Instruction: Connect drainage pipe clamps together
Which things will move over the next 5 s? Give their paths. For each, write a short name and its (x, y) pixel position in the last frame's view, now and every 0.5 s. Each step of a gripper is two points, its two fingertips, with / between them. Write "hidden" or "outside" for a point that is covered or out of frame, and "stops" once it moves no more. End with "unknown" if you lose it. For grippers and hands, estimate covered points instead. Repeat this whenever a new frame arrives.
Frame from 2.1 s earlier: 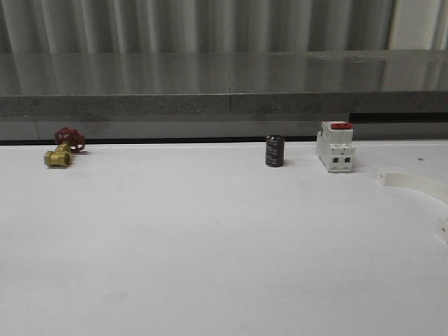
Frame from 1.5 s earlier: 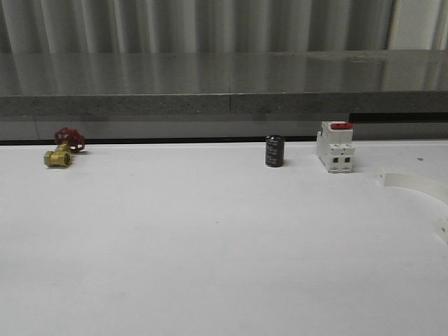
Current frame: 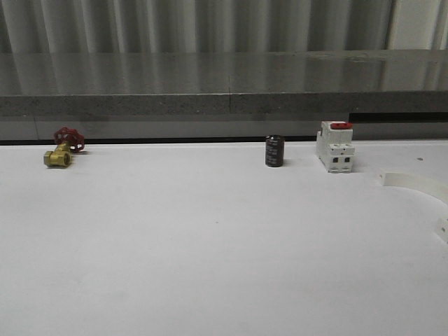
white half-ring pipe clamp: hidden hidden hidden hidden hidden hidden (83, 162) (109, 180) (120, 198) (125, 205) (125, 205)
robot's left gripper: outside outside outside outside outside outside (51, 171)/(64, 169) (95, 190)/(106, 189) (90, 201)/(107, 199) (91, 162)/(113, 159) (33, 74)/(34, 74)

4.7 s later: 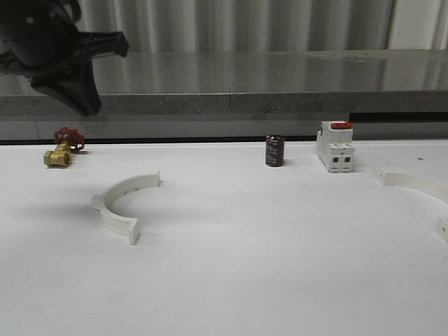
white half-ring pipe clamp: (430, 200) (430, 200) (430, 200) (430, 200) (430, 200) (430, 200) (430, 200) (430, 200) (433, 199) (425, 181) (386, 171)
robot's left gripper: (93, 116)/(98, 115) outside outside stops
robot's right gripper: outside outside outside outside outside outside outside outside outside outside (417, 170)/(435, 172)

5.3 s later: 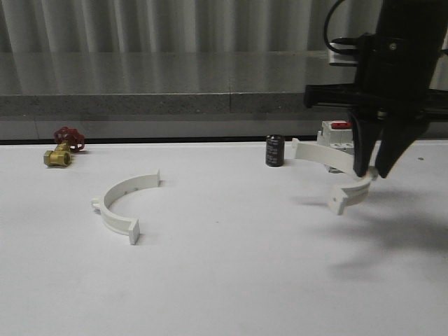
white half-ring pipe clamp: (338, 174) (261, 162) (222, 183) (183, 204) (174, 207) (171, 207) stops
robot's right gripper: (364, 173)/(382, 175) (278, 161)/(295, 163) (206, 188)/(221, 190) (197, 203)/(212, 205) (191, 203)/(205, 206) (182, 202)/(212, 208) (199, 155)/(215, 153) (263, 115)/(263, 115) (385, 87)/(385, 87) outside outside

